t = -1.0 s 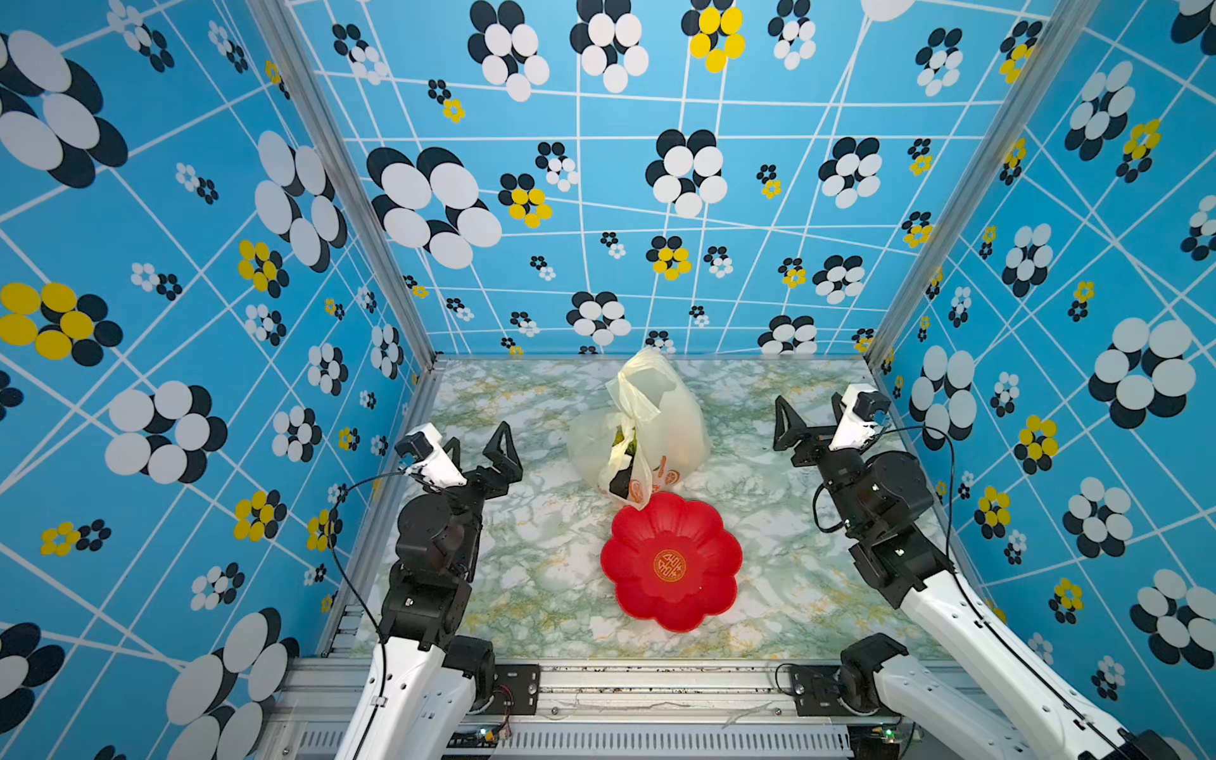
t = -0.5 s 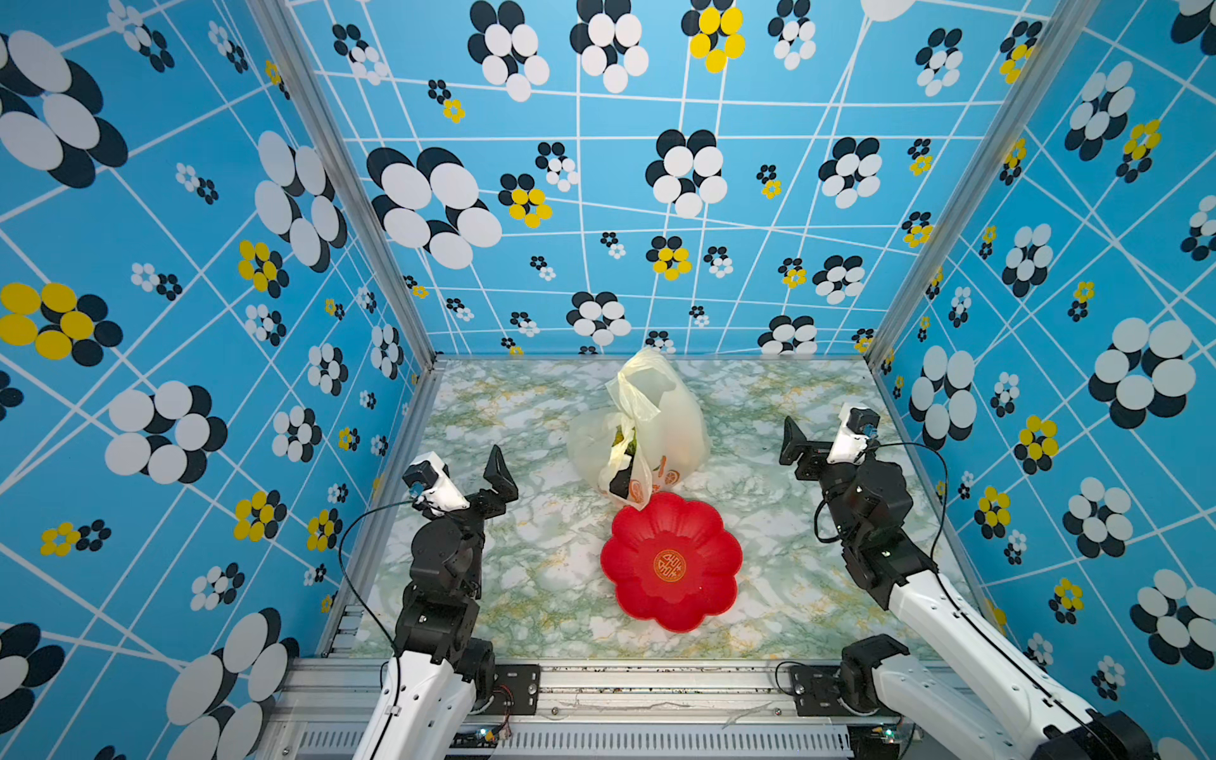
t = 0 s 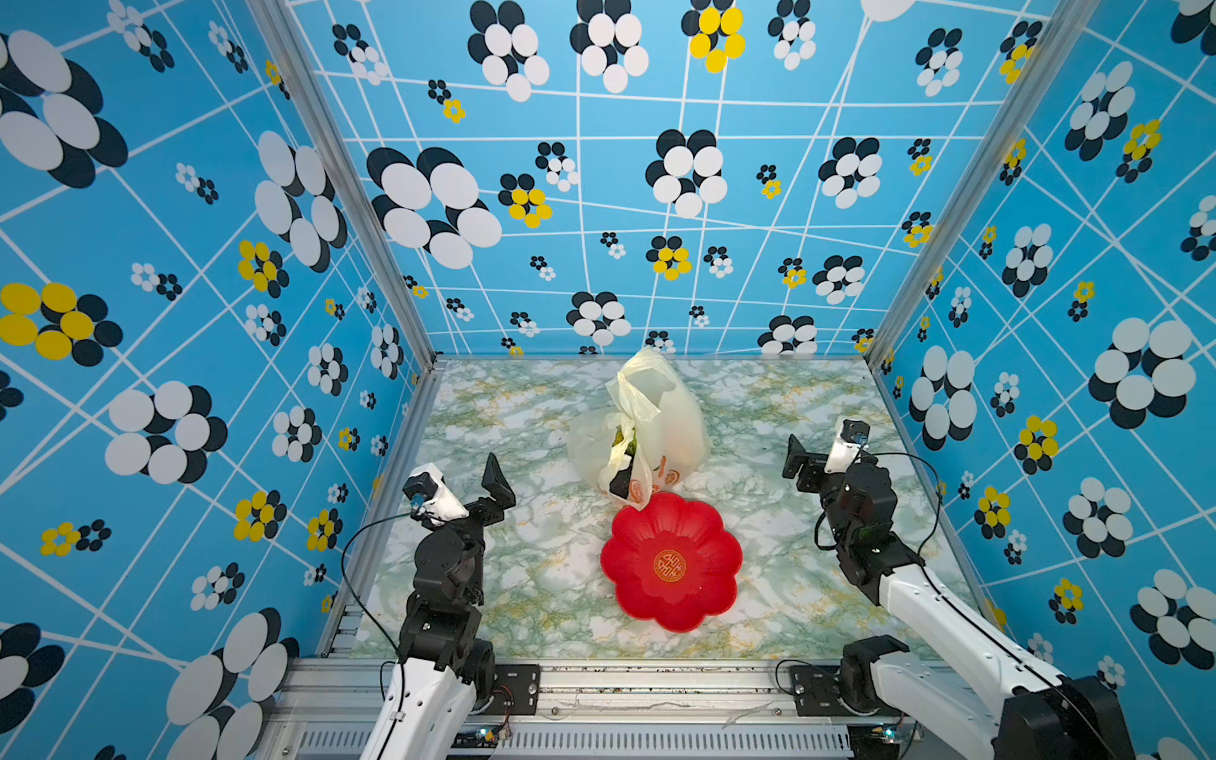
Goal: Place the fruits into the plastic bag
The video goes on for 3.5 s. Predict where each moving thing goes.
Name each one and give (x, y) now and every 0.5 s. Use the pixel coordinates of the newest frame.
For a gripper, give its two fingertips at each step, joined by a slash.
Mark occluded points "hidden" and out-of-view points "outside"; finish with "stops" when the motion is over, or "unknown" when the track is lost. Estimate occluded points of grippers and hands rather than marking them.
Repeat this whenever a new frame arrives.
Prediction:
robot's left gripper: (441, 473)/(492, 456) (440, 475)/(491, 458) (442, 480)/(493, 462) (441, 483)/(493, 465) (452, 477)/(501, 465) (466, 465)/(514, 457) (472, 468)/(519, 462) (476, 459)/(522, 454)

